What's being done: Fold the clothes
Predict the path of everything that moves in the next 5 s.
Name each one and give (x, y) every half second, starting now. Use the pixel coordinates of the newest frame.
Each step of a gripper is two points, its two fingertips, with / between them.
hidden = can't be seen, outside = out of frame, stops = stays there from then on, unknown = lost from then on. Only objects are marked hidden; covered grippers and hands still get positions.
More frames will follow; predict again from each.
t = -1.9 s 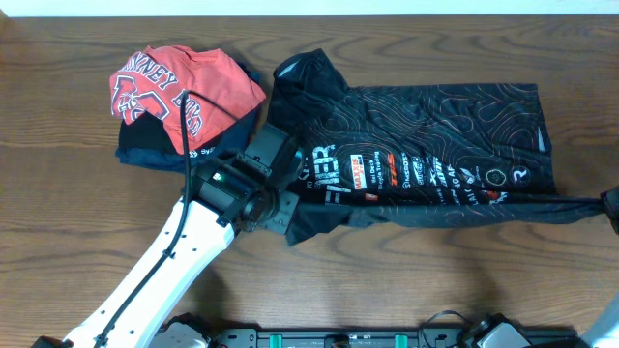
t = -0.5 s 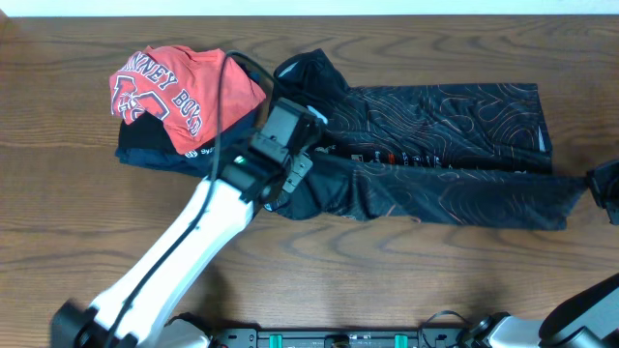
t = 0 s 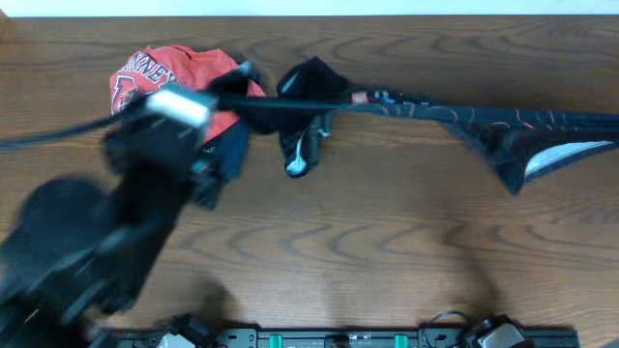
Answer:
black printed cycling jersey: (416, 124) (424, 172) (440, 198) (431, 85) (431, 41) (431, 93) (417, 125) (418, 134) stops
robot's left gripper: (206, 91)/(208, 91) (147, 104)/(149, 105) (217, 91)/(218, 92) outside (250, 16)/(251, 17) (268, 117)/(269, 118) (265, 183)/(266, 184) (261, 195)/(262, 196) stops
robot's right gripper: outside outside outside outside outside outside (608, 186)/(608, 187) (614, 187)/(617, 190) (534, 184)/(540, 191) (505, 209)/(519, 227) (539, 215)/(539, 215)

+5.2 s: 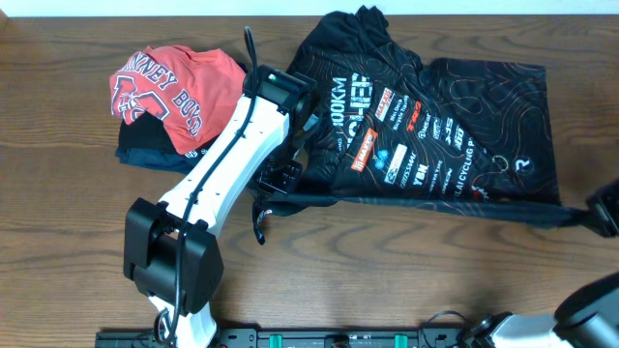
black printed cycling jersey: (418, 131) (420, 142) (422, 153) stops
robot's left gripper: (259, 198)/(261, 199) (261, 199)/(266, 201) (258, 189)/(283, 200) (291, 147)/(315, 159) (290, 131)/(311, 143) (291, 133)/(298, 137) (291, 129)/(308, 138) (283, 122)/(303, 132) (299, 128)/(311, 134) (301, 130)/(311, 135) (293, 132)/(294, 132)
robot's right gripper: (579, 219)/(579, 219) (592, 238)/(592, 238) (598, 213)/(614, 238) (562, 141)/(575, 156) (548, 142)/(561, 155) (548, 144)/(560, 158) (548, 146)/(561, 159) (550, 148)/(563, 161) (550, 150)/(563, 163) (550, 151)/(562, 164) (552, 146)/(566, 160)

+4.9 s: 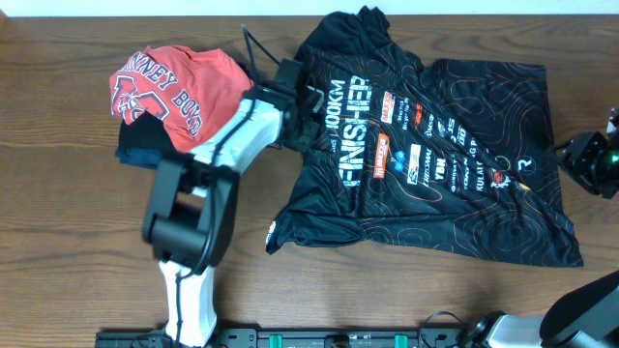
black printed cycling jersey: (422, 158) (419, 159) (418, 158) (415, 158) (408, 159) (400, 160) (424, 166) (434, 168) stops
robot's left gripper: (299, 137)/(300, 138) (281, 135)/(286, 137) (285, 124)/(301, 132) (296, 143)/(300, 145) (268, 162)/(270, 163) (245, 159)/(263, 165) (256, 146)/(282, 152) (287, 158)/(300, 162) (275, 176)/(276, 176) (244, 167)/(257, 170) (284, 127)/(303, 136)
robot's right gripper: (549, 150)/(563, 164) (545, 134)/(556, 142) (523, 157)/(523, 157) (523, 155)/(523, 155) (524, 156)/(524, 156) (524, 156)/(524, 156) (558, 171)/(558, 171) (569, 177)/(569, 177) stops

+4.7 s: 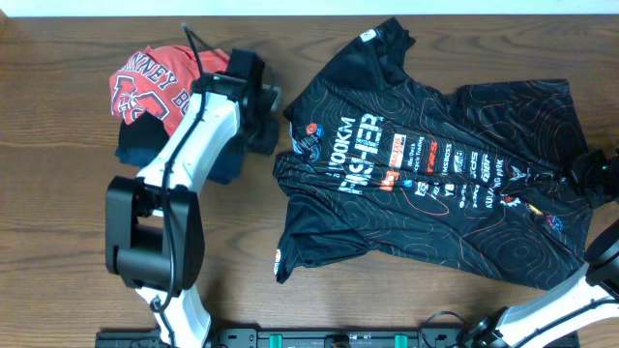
robot's left gripper: (256, 141)/(274, 146) (283, 128)/(303, 136) (289, 130)/(302, 135) (280, 132)/(281, 132) (263, 118)/(277, 122) (299, 153)/(301, 154) (251, 134)/(261, 137) (285, 115)/(296, 119) (297, 80)/(314, 85) (327, 126)/(330, 127) (324, 108)/(328, 110)
robot's right gripper: (568, 175)/(569, 175) (568, 175)/(568, 175) (567, 175)/(567, 175) (567, 175)/(567, 175) (567, 175)/(567, 175) (566, 175)/(566, 175) (562, 166)/(566, 173) (571, 149)/(571, 149) (545, 137)/(545, 138) (529, 148)/(529, 148) (513, 157)/(513, 157)

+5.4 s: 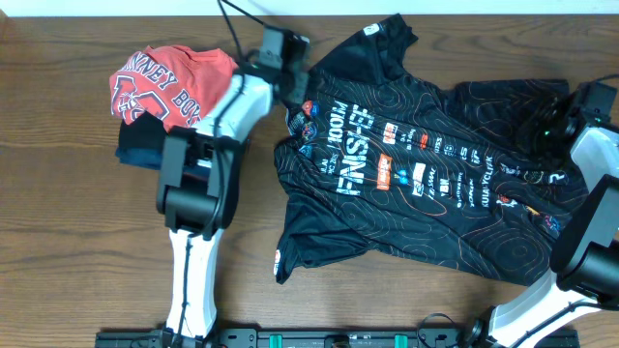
robot's left gripper: (289, 80)/(296, 82) (256, 66)/(293, 76) (234, 55)/(285, 70) (254, 131)/(299, 143) (262, 213)/(302, 221) (300, 239)/(317, 247) (279, 259)/(280, 259) (276, 254)/(277, 254) (276, 254)/(277, 254) (276, 253)/(277, 253) (272, 261)/(272, 261)
robot's right gripper: (520, 142)/(520, 142) (527, 141)/(527, 141) (518, 97)/(518, 97) (555, 76)/(560, 84) (545, 139)/(555, 152) (545, 155)/(557, 168) (541, 187)/(558, 203) (567, 247)/(578, 267) (558, 269)/(565, 289) (570, 260)/(576, 277) (575, 268)/(575, 268)

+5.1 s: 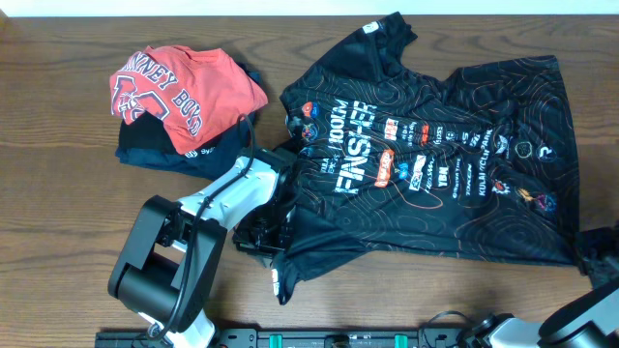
black printed cycling jersey: (426, 161) (427, 163) (427, 164) (428, 165) (428, 165) (428, 165) (426, 166) (426, 157) (429, 145) (429, 139) (431, 133)
robot's left gripper: (268, 267)/(269, 267) (262, 268)/(273, 271) (293, 262)/(313, 269) (273, 279)/(306, 289) (289, 289)/(317, 299) (286, 302)/(298, 306) (279, 313)/(280, 313) (277, 259)/(278, 259) (284, 195)/(285, 195) (279, 148)/(280, 149) (285, 120)/(286, 120)
robot's right gripper: (583, 265)/(583, 265) (600, 260)/(600, 260) (596, 256)/(596, 256) (596, 256)/(596, 256) (596, 255)/(596, 255) (595, 254)/(595, 254) (598, 245)/(598, 245) (603, 222)/(603, 222) (607, 198)/(607, 198) (603, 186)/(603, 186) (606, 183)/(606, 183)

